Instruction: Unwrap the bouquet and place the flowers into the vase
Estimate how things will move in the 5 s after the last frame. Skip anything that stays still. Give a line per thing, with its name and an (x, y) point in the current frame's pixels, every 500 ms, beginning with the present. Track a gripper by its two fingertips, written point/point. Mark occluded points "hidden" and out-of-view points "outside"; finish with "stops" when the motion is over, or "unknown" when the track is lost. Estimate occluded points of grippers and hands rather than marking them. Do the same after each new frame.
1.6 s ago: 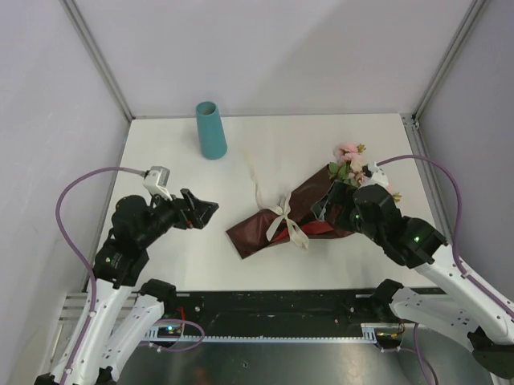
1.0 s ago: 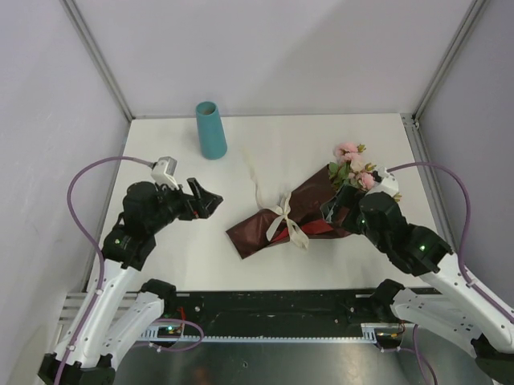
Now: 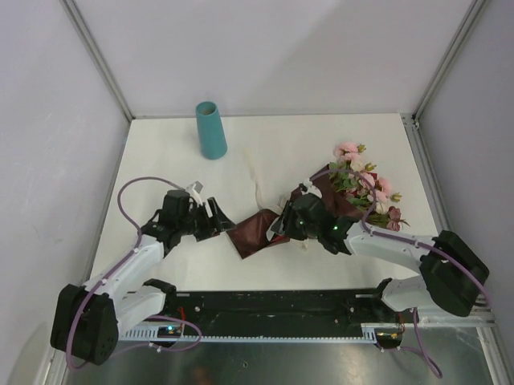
cream ribbon: (281, 215) (281, 215) (281, 215) (280, 213) (280, 212) (281, 212) (283, 214) (282, 214) (286, 215) (293, 215) (292, 217)
robot's left gripper: (220, 232)/(234, 225) (227, 237)/(238, 230) (232, 230)/(241, 223) (238, 236)/(243, 231) (239, 237)/(244, 233) (240, 237)/(245, 233) (237, 228)/(246, 220) (261, 221)/(271, 218) (261, 230)/(269, 227) (261, 228)/(271, 225) (265, 210)/(278, 205)
robot's right gripper: (274, 227)/(282, 230) (271, 224)/(276, 227) (273, 224)/(273, 224) (272, 221)/(272, 221) (277, 215)/(277, 215) (290, 212)/(290, 212) (281, 230)/(281, 230) (277, 231)/(277, 231) (290, 223)/(290, 223) (297, 225)/(297, 225) (293, 228)/(293, 228)

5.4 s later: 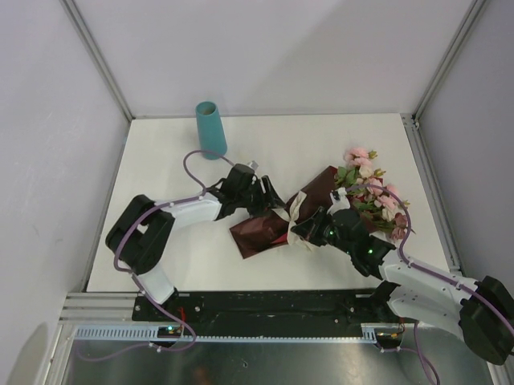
cream ribbon: (292, 217) (293, 217) (293, 217) (297, 222) (303, 224) (273, 208) (268, 205) (268, 206) (268, 207) stops
maroon and red wrapping paper: (311, 216) (313, 214) (313, 214) (315, 214) (320, 219) (307, 207) stops
robot's left gripper: (272, 212)/(285, 206) (280, 210)/(282, 209) (281, 202)/(281, 202) (260, 196)/(260, 196) (241, 194)/(241, 194) (188, 176)/(188, 176) (183, 177)/(183, 177) (185, 190)/(196, 182) (211, 207)/(226, 201) (232, 221)/(243, 217) (237, 230)/(245, 227)
robot's right gripper: (293, 228)/(293, 228) (292, 230)/(292, 230) (302, 228)/(302, 228) (322, 232)/(322, 232) (338, 233)/(338, 233) (342, 232)/(342, 232) (342, 225)/(342, 225) (303, 223)/(309, 223) (287, 209)/(294, 209) (278, 198)/(285, 198) (275, 205)/(280, 205)

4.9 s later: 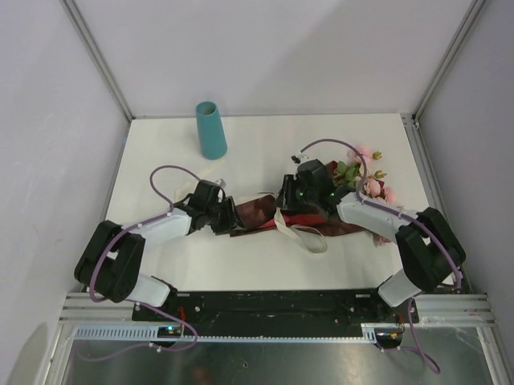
cream ribbon: (268, 210) (268, 210) (268, 210) (271, 208) (271, 208) (282, 205) (298, 186) (303, 194) (298, 203) (297, 208) (297, 211)
robot's left gripper: (236, 230)/(245, 227) (237, 232)/(246, 229) (236, 232)/(245, 229) (234, 232)/(243, 229) (235, 231)/(244, 228) (236, 230)/(245, 226) (235, 229)/(245, 225) (226, 199)/(242, 196) (252, 179)/(267, 203) (288, 198)/(292, 229) (289, 191)/(294, 222)
robot's right gripper: (276, 204)/(281, 204) (275, 210)/(280, 210) (278, 214)/(279, 214) (286, 208)/(286, 208) (289, 208)/(289, 208) (309, 188)/(309, 188) (336, 156)/(336, 156) (323, 168)/(323, 168) (305, 192)/(305, 192) (299, 201)/(299, 201) (296, 204)/(296, 204)

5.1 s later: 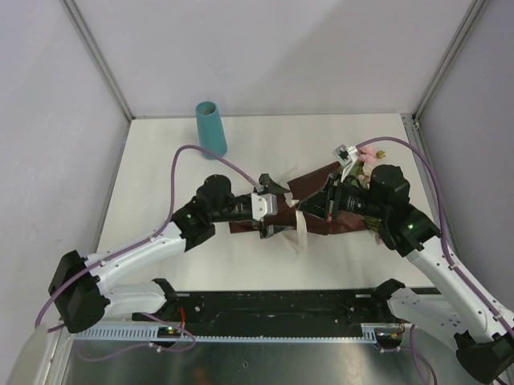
cream ribbon: (297, 212) (296, 214) (295, 216) (268, 183) (220, 163) (160, 157) (150, 134) (156, 131) (162, 148) stops
robot's left gripper: (291, 193)/(294, 225) (300, 206)/(297, 238) (307, 213)/(307, 219) (275, 154)/(275, 154) (186, 70)/(186, 70) (94, 29)/(94, 29) outside (118, 50)/(118, 50) (136, 124)/(153, 119) (141, 129)/(166, 118) (194, 193)/(217, 190)
robot's right gripper: (296, 205)/(296, 205) (298, 198)/(298, 198) (299, 193)/(299, 193) (313, 192)/(328, 190) (309, 201)/(326, 205) (307, 201)/(323, 205) (300, 199)/(316, 202) (292, 198)/(308, 202) (293, 204)/(309, 210) (306, 202)/(322, 215) (316, 207)/(330, 224)

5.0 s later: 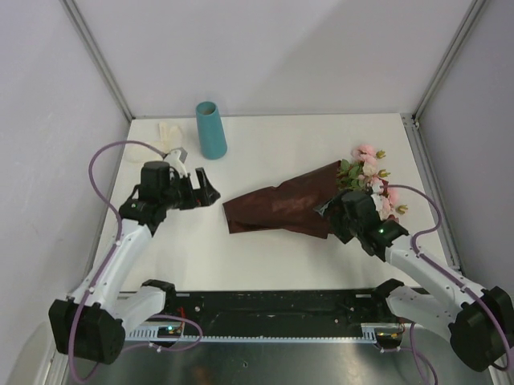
maroon and red wrapping paper: (298, 204) (298, 204) (297, 203) (290, 195) (285, 190) (283, 187) stops
robot's left gripper: (195, 197)/(218, 194) (199, 206)/(222, 205) (199, 205)/(221, 204) (197, 205)/(220, 204) (196, 205)/(219, 204) (194, 205)/(218, 203) (194, 205)/(217, 203) (195, 206)/(219, 204) stops
robot's right gripper: (317, 209)/(330, 226) (316, 215)/(324, 225) (308, 193)/(308, 193) (296, 141)/(296, 141) (290, 138)/(300, 147) (299, 145)/(315, 151) (299, 179)/(315, 181) (305, 168)/(319, 170) (304, 167)/(317, 170) (305, 169)/(319, 172) (307, 173)/(318, 176)

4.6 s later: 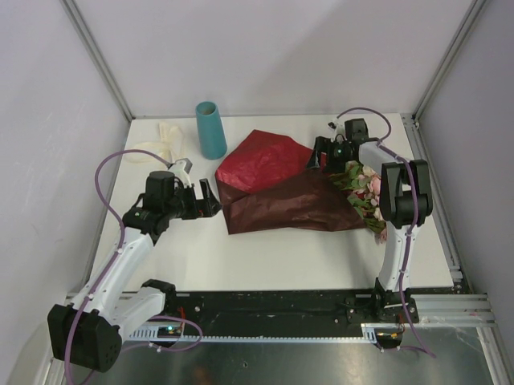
maroon and red wrapping paper: (282, 187) (282, 187) (282, 187) (283, 188) (286, 193) (290, 206) (291, 215) (288, 216) (284, 216) (280, 216) (279, 217)
robot's left gripper: (197, 208)/(220, 206) (198, 208)/(221, 206) (198, 208)/(221, 206) (198, 208)/(221, 206) (198, 208)/(221, 206) (198, 208)/(221, 206) (196, 207)/(220, 205) (199, 194)/(220, 191) (205, 210)/(221, 202) (185, 231)/(199, 218) (190, 204)/(206, 196)
robot's right gripper: (307, 168)/(322, 172) (306, 172)/(313, 175) (308, 169)/(309, 170) (300, 206)/(303, 206) (304, 233)/(316, 231) (301, 202)/(311, 204) (258, 227)/(268, 227) (228, 243)/(237, 243) (229, 245)/(238, 244) (265, 216)/(276, 219) (301, 203)/(311, 209)

